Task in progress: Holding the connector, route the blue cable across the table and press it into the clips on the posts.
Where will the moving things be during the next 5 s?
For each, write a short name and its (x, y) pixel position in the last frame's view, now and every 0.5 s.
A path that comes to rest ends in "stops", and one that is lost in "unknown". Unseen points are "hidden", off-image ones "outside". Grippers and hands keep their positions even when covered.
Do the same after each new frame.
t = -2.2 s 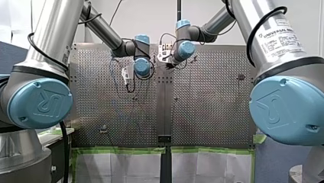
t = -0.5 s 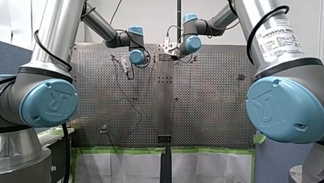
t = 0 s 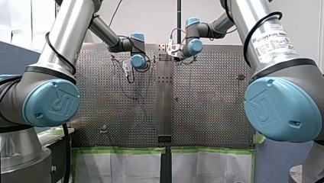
robot's left gripper: (145, 63) (145, 64) (145, 65) (146, 63) (149, 59) (157, 56) (162, 53) (165, 60) (163, 60) (163, 53) (164, 52)
robot's right gripper: (176, 58) (177, 58) (177, 58) (178, 59) (180, 60) stops

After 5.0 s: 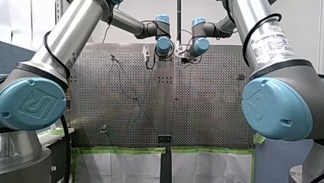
robot's left gripper: (164, 52) (164, 59) (164, 59) (164, 59) (162, 61) (161, 64) (161, 72) (162, 80) (165, 90) (165, 105) (166, 100)
robot's right gripper: (183, 60) (183, 60) (183, 60) (183, 60) (182, 64) (182, 65) (185, 74) (186, 83) (188, 90) (193, 97) (194, 97)

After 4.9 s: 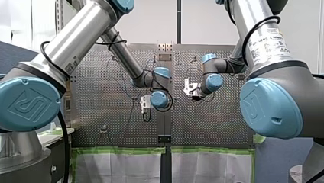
robot's left gripper: (166, 101) (166, 104) (167, 101) (168, 95) (170, 99) (169, 102) (167, 100) (167, 96) (167, 93) (168, 95) (168, 84)
robot's right gripper: (194, 97) (195, 96) (198, 97) (201, 94) (203, 96) (205, 98) (205, 97) (205, 97) (205, 97) (206, 97) (205, 87)

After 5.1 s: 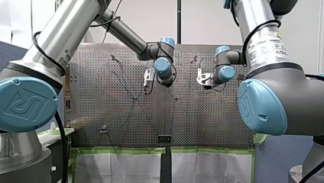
robot's left gripper: (169, 81) (177, 81) (184, 88) (187, 95) (189, 95) (192, 92) (193, 91) (193, 96) (193, 95) (192, 91) (190, 80)
robot's right gripper: (205, 86) (206, 84) (210, 88) (213, 89) (213, 89) (213, 89) (214, 89) (214, 89) (213, 89) (212, 86) (211, 75)

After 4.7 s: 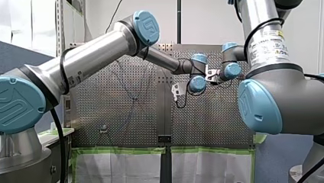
robot's left gripper: (191, 88) (190, 77) (191, 71) (191, 70) (190, 68) (191, 68) (192, 65) (190, 65) (187, 63) (185, 67) (188, 67)
robot's right gripper: (212, 81) (211, 72) (210, 68) (209, 66) (209, 63) (209, 55) (207, 55) (205, 55) stops

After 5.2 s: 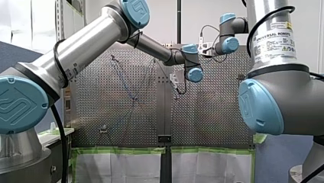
robot's left gripper: (188, 68) (188, 70) (192, 67) (186, 59) (177, 57) (174, 50) (171, 60) (168, 83) (164, 93) (160, 99) (154, 104)

